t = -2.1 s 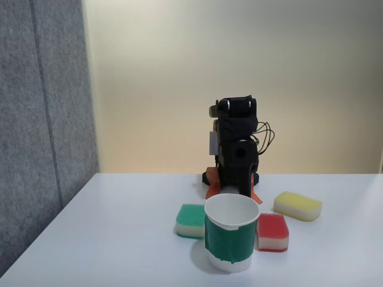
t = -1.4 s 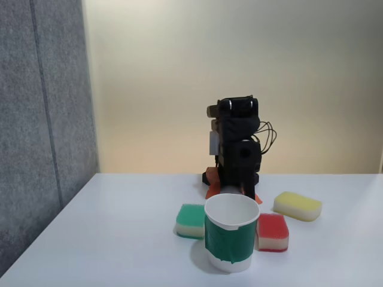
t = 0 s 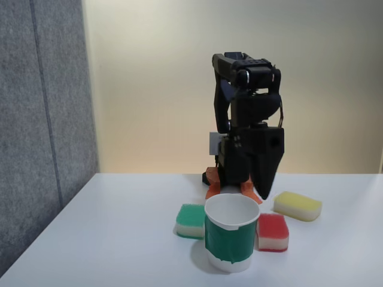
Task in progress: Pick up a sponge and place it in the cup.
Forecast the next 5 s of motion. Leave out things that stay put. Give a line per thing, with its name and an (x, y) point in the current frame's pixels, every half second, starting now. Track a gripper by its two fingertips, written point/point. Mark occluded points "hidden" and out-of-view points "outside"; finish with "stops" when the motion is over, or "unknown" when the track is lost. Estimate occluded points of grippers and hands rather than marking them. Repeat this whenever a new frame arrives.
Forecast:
red and white sponge: (272, 232) (272, 232) (272, 232) (272, 232) (272, 232) (272, 232) (272, 232) (275, 230) (280, 226) (286, 222) (301, 186)
black robot gripper: (262, 197)/(265, 200) (277, 199)/(281, 202) (270, 207)/(274, 210) (265, 214)/(286, 213) (262, 216)/(301, 209) (261, 213)/(299, 210) (259, 210)/(298, 213) (261, 212)/(298, 218) (268, 212)/(297, 217) (276, 212)/(296, 215) (292, 175)/(313, 179)

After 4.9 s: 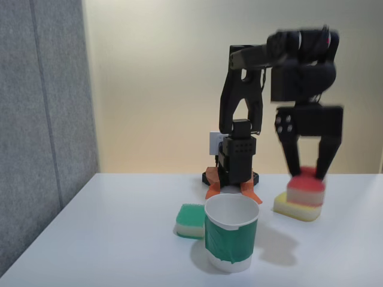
red and white sponge: (306, 187) (280, 180) (250, 177) (233, 177) (229, 187) (237, 204) stops
black robot gripper: (296, 176)/(318, 179) (273, 171)/(292, 177) (246, 172)/(261, 181) (231, 175)/(247, 186) (226, 179)/(243, 187) (240, 181)/(252, 184) (245, 164)/(251, 167) (253, 178)/(257, 182) (255, 188)/(258, 192) (250, 193)/(253, 196) (246, 195)/(248, 197)

